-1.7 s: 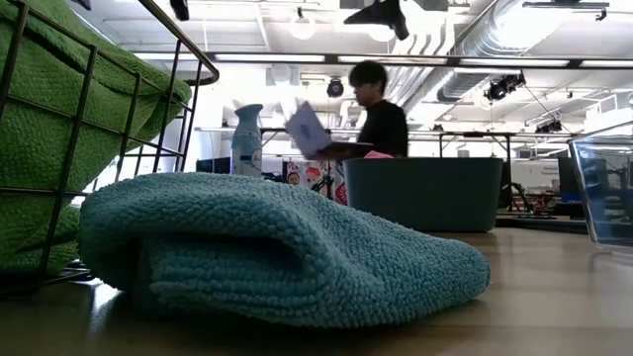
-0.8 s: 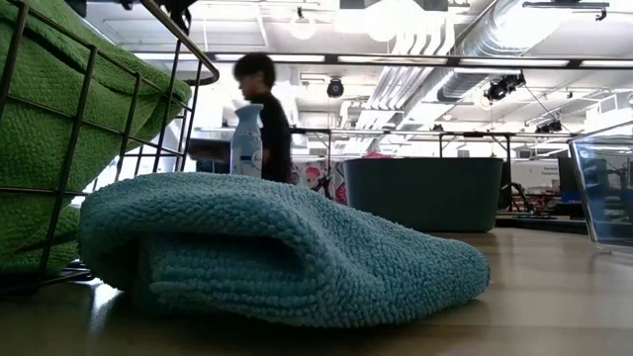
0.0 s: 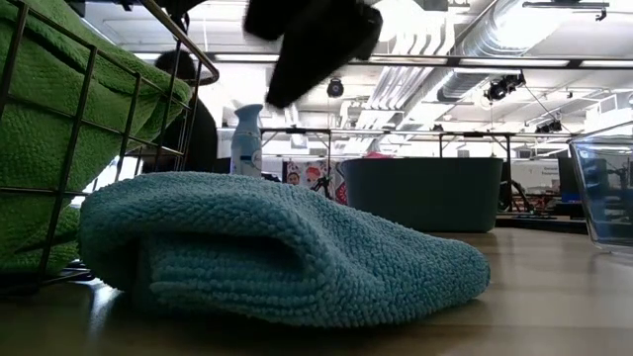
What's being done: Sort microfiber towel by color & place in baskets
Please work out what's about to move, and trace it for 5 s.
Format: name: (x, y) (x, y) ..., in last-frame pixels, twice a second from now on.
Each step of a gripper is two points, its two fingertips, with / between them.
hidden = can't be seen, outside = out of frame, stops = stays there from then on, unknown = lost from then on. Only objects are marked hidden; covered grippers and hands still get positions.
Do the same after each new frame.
blue microfiber towel: (277, 250) (282, 261) (303, 265) (383, 181) (482, 66) (537, 79) (592, 91) (625, 99) (626, 160) (618, 180) (613, 199)
robot's right gripper: (259, 44)/(276, 105) (253, 209)/(279, 212) (262, 281)/(285, 267) (431, 196)/(430, 196) outside outside outside outside outside outside outside

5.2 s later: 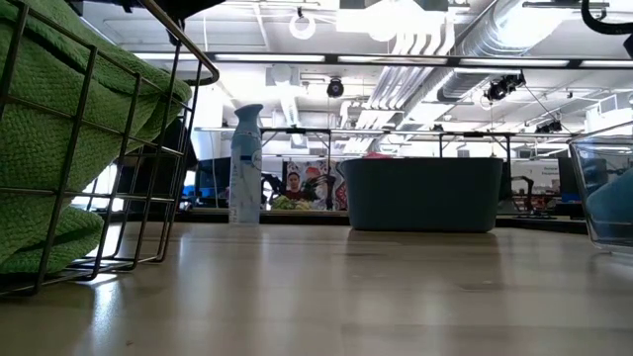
robot's left gripper: outside outside outside outside outside outside outside outside (168, 10)/(168, 10) (168, 22)/(168, 22) (169, 26)/(169, 26)

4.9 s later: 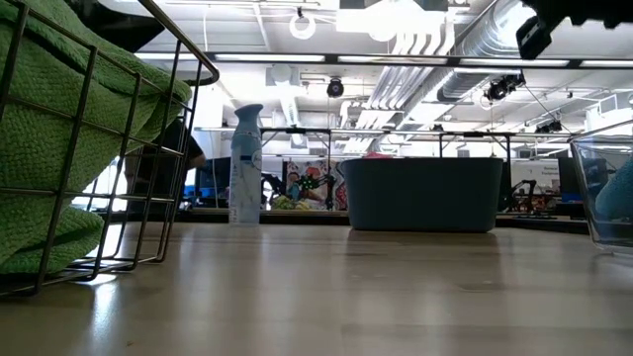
robot's left gripper: (169, 26)/(169, 26) (169, 26)/(169, 26) (169, 26)/(169, 26) (169, 26)/(169, 26) (162, 29)/(162, 29) (162, 77)/(162, 77) stops
robot's right gripper: outside (512, 23)/(512, 23) (520, 58)/(520, 58) (516, 109)/(516, 109) (519, 99)/(519, 99) (505, 72)/(505, 72) (500, 82)/(500, 82) (500, 88)/(500, 88) stops

